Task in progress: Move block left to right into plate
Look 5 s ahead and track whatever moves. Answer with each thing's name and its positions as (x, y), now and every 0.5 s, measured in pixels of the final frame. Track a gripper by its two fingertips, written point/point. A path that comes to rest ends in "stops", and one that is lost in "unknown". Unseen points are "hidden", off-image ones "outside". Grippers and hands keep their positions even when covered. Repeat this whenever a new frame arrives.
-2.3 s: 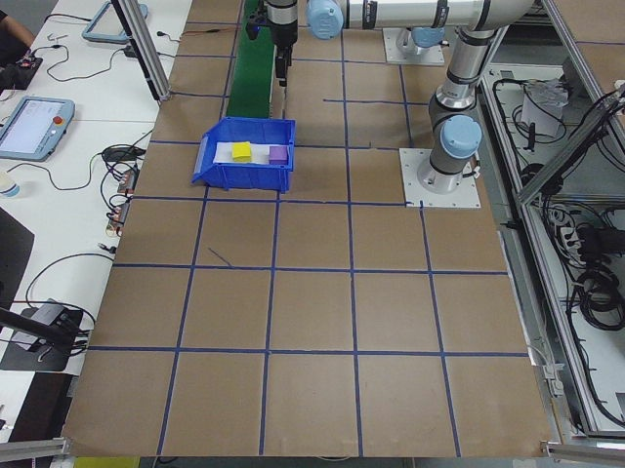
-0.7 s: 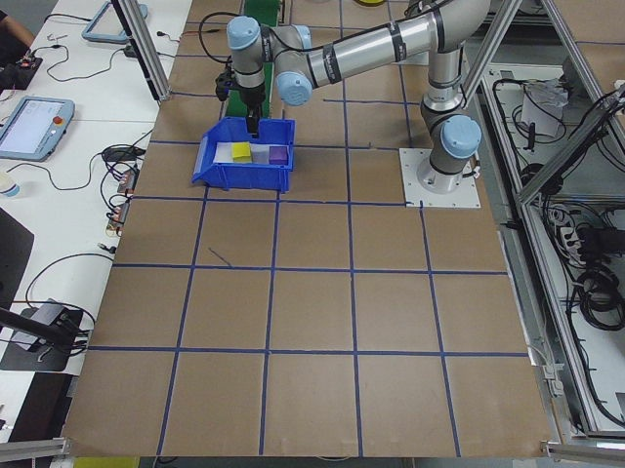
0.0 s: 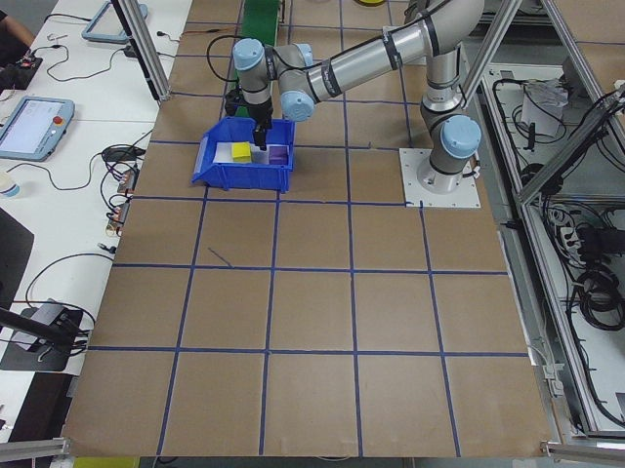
purple block: (278, 155) (278, 155) (278, 155) (278, 155) (278, 155) (270, 131) (260, 99) (253, 86) (248, 92) (247, 89) (246, 85)
black robot gripper: (262, 150)/(264, 130) (266, 154)/(267, 134) (269, 158)/(271, 139) (273, 162)/(274, 144) (273, 161)/(274, 148) (268, 135)/(269, 124) (260, 102)/(261, 91) (253, 88)/(255, 78) (248, 95)/(249, 85) (241, 99)/(243, 84) (233, 101)/(236, 82)

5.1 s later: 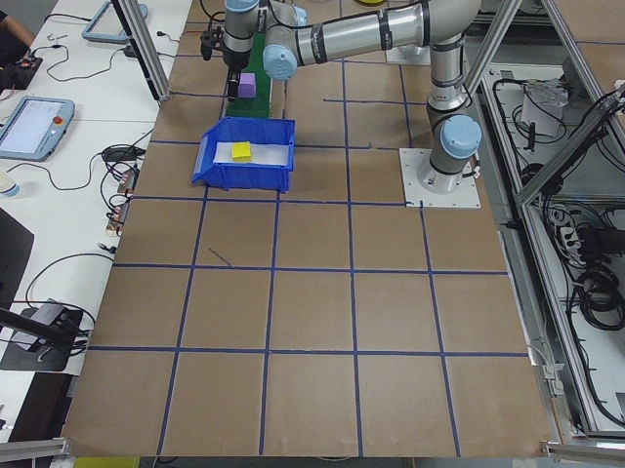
purple block: (246, 85) hidden hidden (249, 66) (250, 62) (251, 58) hidden hidden hidden hidden (254, 30)
yellow block: (241, 152) (241, 152) (241, 152) (241, 148) (243, 125) (244, 106) (244, 105) (243, 103) (243, 100) (244, 94) (245, 88)
black robot gripper: (231, 101)/(235, 82) (230, 134)/(233, 114) (230, 158)/(233, 138) (236, 158)/(237, 140) (237, 133)/(238, 118) (237, 112)/(239, 99) (237, 110)/(239, 98) (237, 108)/(239, 96) (244, 102)/(247, 89) (266, 88)/(268, 73) (287, 74)/(289, 56)

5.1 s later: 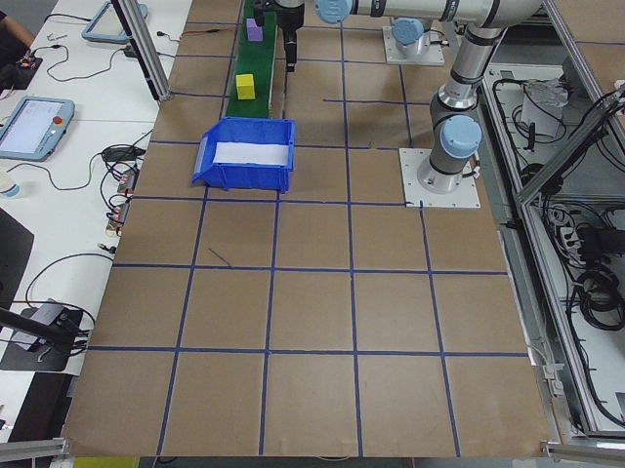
purple block: (254, 30) (255, 26) (255, 21) (256, 17) (257, 11) (257, 9) hidden hidden hidden hidden hidden
yellow block: (245, 87) (246, 81) (247, 76) (248, 70) (249, 64) (250, 59) (251, 54) (252, 49) (252, 44) (253, 39) (254, 35)

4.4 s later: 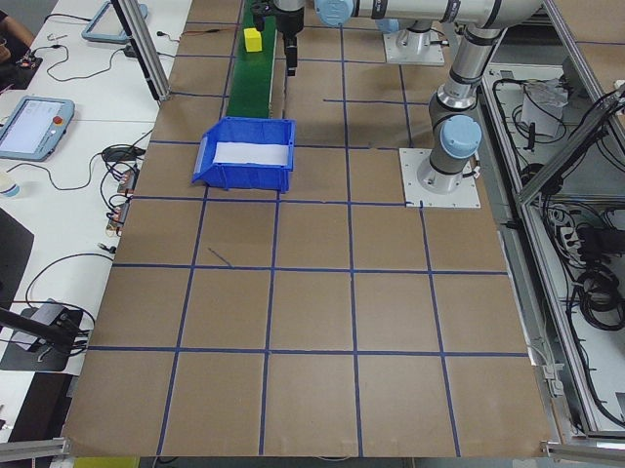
yellow block: (253, 40) (254, 36) (254, 31) (255, 27) (255, 22) (256, 17) (256, 12) (257, 8) (258, 4) hidden hidden

